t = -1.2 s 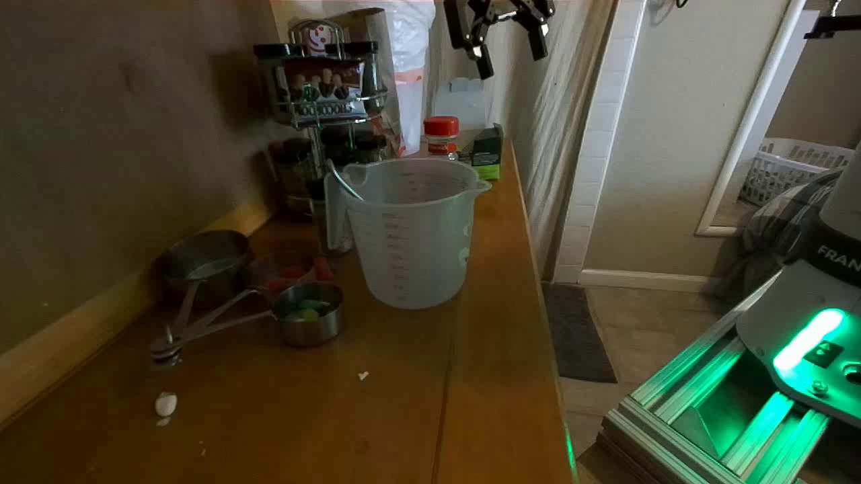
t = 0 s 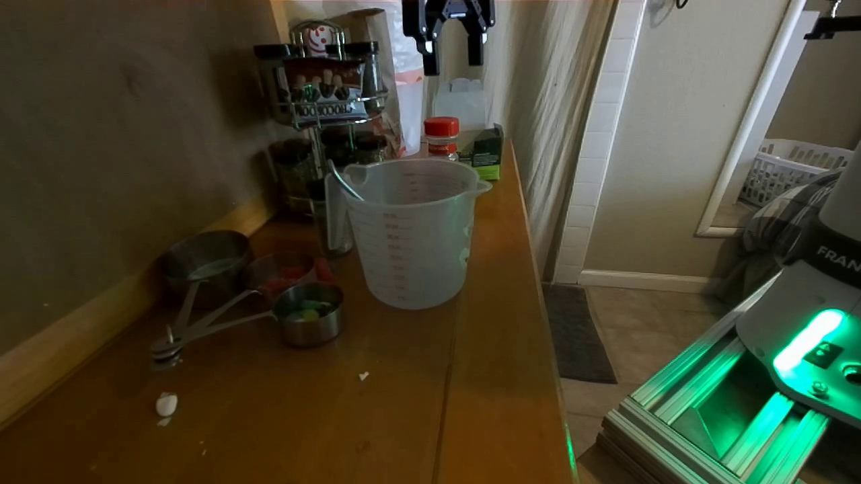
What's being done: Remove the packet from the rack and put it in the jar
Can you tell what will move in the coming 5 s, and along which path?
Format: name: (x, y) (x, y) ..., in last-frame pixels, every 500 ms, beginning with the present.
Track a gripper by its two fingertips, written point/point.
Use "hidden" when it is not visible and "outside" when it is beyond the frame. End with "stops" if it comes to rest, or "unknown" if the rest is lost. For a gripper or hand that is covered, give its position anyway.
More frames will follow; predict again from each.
brown and white snack packet: (324, 90) (324, 90) (324, 90) (324, 90) (324, 90) (324, 90) (324, 90) (322, 60) (319, 26) (326, 5) (338, 67)
black robot gripper: (430, 74)/(476, 65) outside outside outside (307, 11)/(315, 7) (318, 31)/(329, 28) (328, 63)/(337, 60) outside outside outside outside

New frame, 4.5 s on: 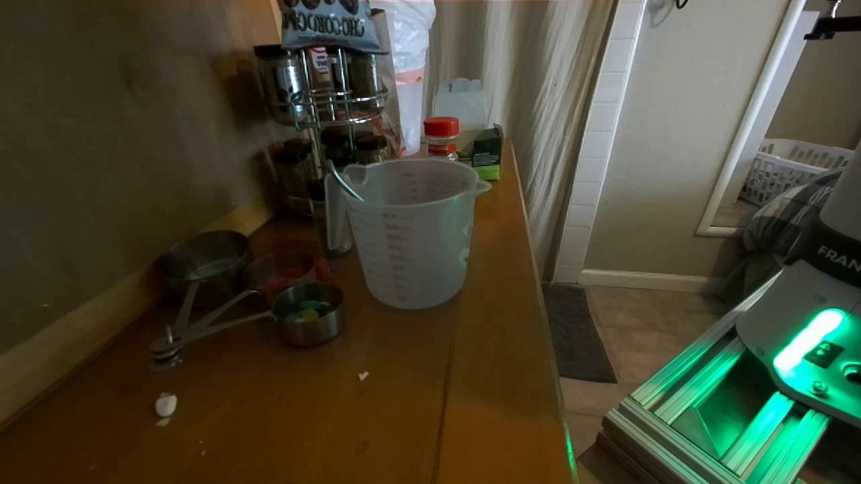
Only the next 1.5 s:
brown and white snack packet: (326, 5) (339, 71) (366, 118) (397, 196)
black robot gripper: outside (343, 67)/(351, 65) (358, 77)/(367, 75) (381, 91)/(402, 92)

